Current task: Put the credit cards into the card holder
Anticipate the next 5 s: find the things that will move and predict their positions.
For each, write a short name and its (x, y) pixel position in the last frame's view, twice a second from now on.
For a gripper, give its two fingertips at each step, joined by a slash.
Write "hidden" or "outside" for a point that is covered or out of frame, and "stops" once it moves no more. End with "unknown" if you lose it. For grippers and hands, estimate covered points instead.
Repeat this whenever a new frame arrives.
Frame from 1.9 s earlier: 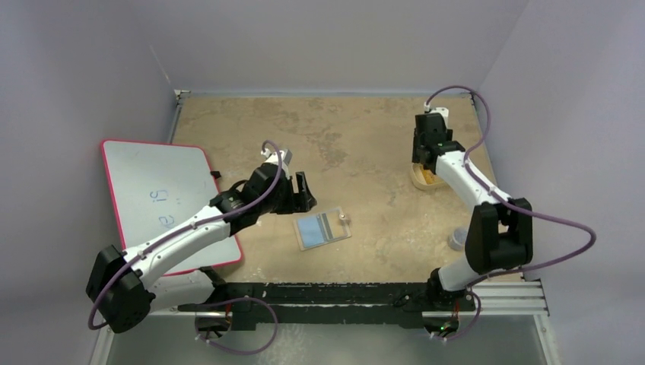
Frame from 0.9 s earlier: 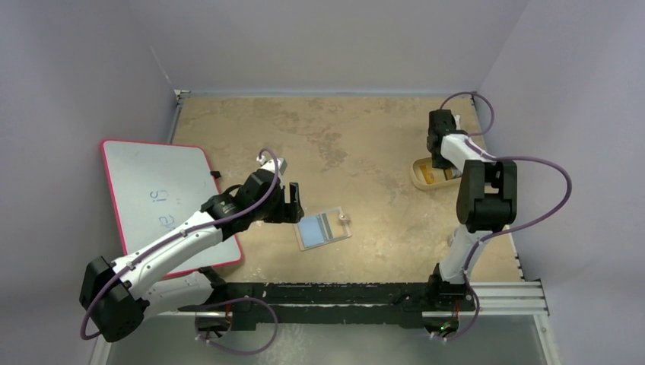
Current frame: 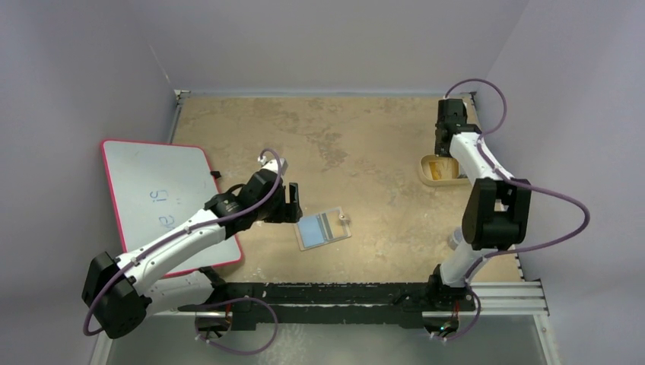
gold card with black stripe: (438, 169) (398, 172) (358, 175) (351, 185) (350, 188) (349, 189) (348, 191) stops
robot's left gripper: (279, 212)/(301, 213) (284, 213)/(303, 213) (311, 189)/(322, 186) (328, 171)/(332, 170) (330, 174)/(333, 173) (330, 176)/(333, 176) (332, 176)/(332, 176) (322, 173)/(322, 173) (328, 178)/(330, 177) stops
robot's right gripper: (450, 155)/(450, 155) (407, 151)/(407, 151) (363, 176)/(363, 176) (356, 186)/(356, 186) (355, 189)/(355, 189) (354, 190)/(354, 190) stops

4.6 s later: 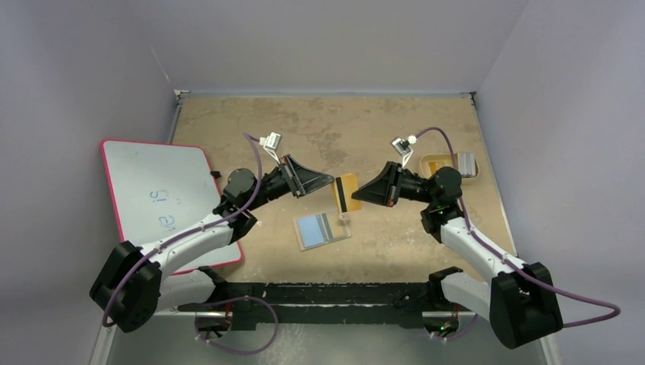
gold card with black stripe: (347, 193) (347, 195) (348, 201) (353, 204) (358, 204) (360, 209) (358, 213) stops
gold credit card: hidden (338, 193) (332, 191) (320, 209) (312, 229) (315, 230) stops
robot's left gripper: (332, 177)/(333, 177) (329, 181)/(329, 181) (318, 179)/(318, 179) (306, 191)/(307, 191) (305, 217)/(306, 216) (306, 217)/(307, 217) (307, 215)/(308, 215) (308, 216)/(309, 216) stops
robot's right gripper: (352, 193)/(352, 193) (352, 195)/(352, 195) (352, 201)/(352, 201) (356, 197)/(356, 197) (362, 204)/(362, 204) (362, 208)/(362, 208) (359, 211)/(359, 211) stops

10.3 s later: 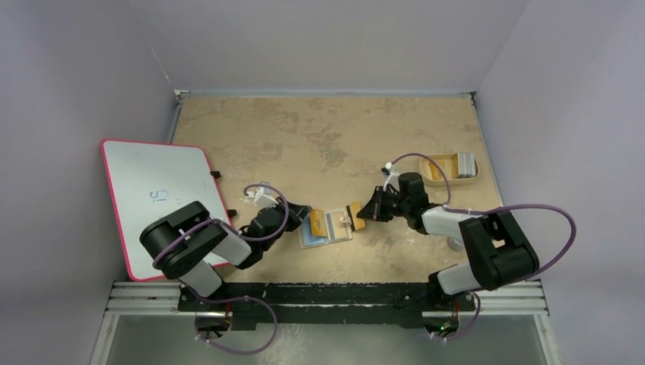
gold card with black stripe: (357, 216) (357, 216) (358, 217) (352, 219) (346, 221) (339, 223) (334, 224) (332, 223) (331, 227) stops
gold credit card: (319, 223) (319, 226) (318, 227) (315, 231) (311, 237) (308, 242) stops
robot's left gripper: (310, 206)/(310, 206) (311, 212)/(312, 211) (307, 211)/(307, 211) (314, 202)/(314, 201) (294, 209)/(295, 209) (304, 226)/(305, 225) (304, 232)/(305, 231) stops
robot's right gripper: (357, 214)/(357, 214) (358, 215)/(358, 215) (358, 215)/(358, 215) (364, 212)/(364, 212) (361, 203)/(361, 203) (339, 217)/(339, 217) (335, 222)/(335, 222) (332, 221)/(332, 221) (333, 226)/(333, 226) stops

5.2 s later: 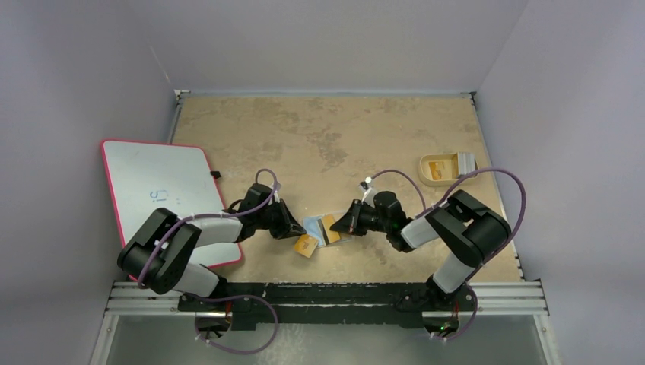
gold card with black stripe: (330, 229) (329, 227) (329, 225) (329, 227) (330, 228) (325, 229) (322, 230) (320, 231) stops
gold credit card: (306, 245) (306, 245) (306, 245) (306, 245) (306, 245) (304, 244) (302, 243) (301, 245) (299, 246) (300, 244) (306, 219)
robot's left gripper: (303, 231)/(304, 231) (303, 231)/(303, 231) (303, 231)/(303, 231) (303, 231)/(303, 230) (303, 231)/(303, 230) (303, 231)/(303, 230) (303, 231)/(303, 230) (300, 231)/(301, 231) (300, 234)/(301, 234) (300, 229)/(301, 229) (304, 199)/(305, 199)
robot's right gripper: (330, 227)/(330, 227) (331, 223)/(331, 223) (330, 223)/(330, 223) (328, 225)/(328, 225) (331, 221)/(337, 222) (329, 223)/(333, 224) (322, 229)/(325, 229) (324, 225)/(330, 225) (322, 230)/(323, 230) (319, 227)/(324, 227) (315, 224)/(324, 225)

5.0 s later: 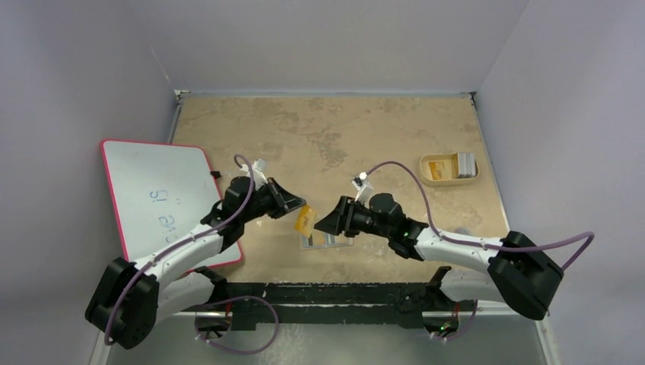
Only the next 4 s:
gold credit card: (305, 220) (310, 207) (311, 204) (311, 205) (312, 208) (313, 215) (315, 222) (317, 225) (319, 228)
robot's left gripper: (304, 202)/(305, 201) (306, 187)/(306, 187) (305, 191)/(306, 187) (308, 195)/(308, 194) (305, 200)/(305, 200) (307, 209)/(308, 208) (310, 216)/(311, 216) (316, 223)/(317, 222) (316, 221)/(317, 220)
robot's right gripper: (315, 225)/(324, 226) (315, 213)/(318, 214) (318, 204)/(318, 204) (318, 206)/(318, 206) (328, 198)/(337, 198) (344, 217)/(357, 217) (342, 216)/(353, 216) (343, 220)/(354, 221) (344, 223)/(353, 223)

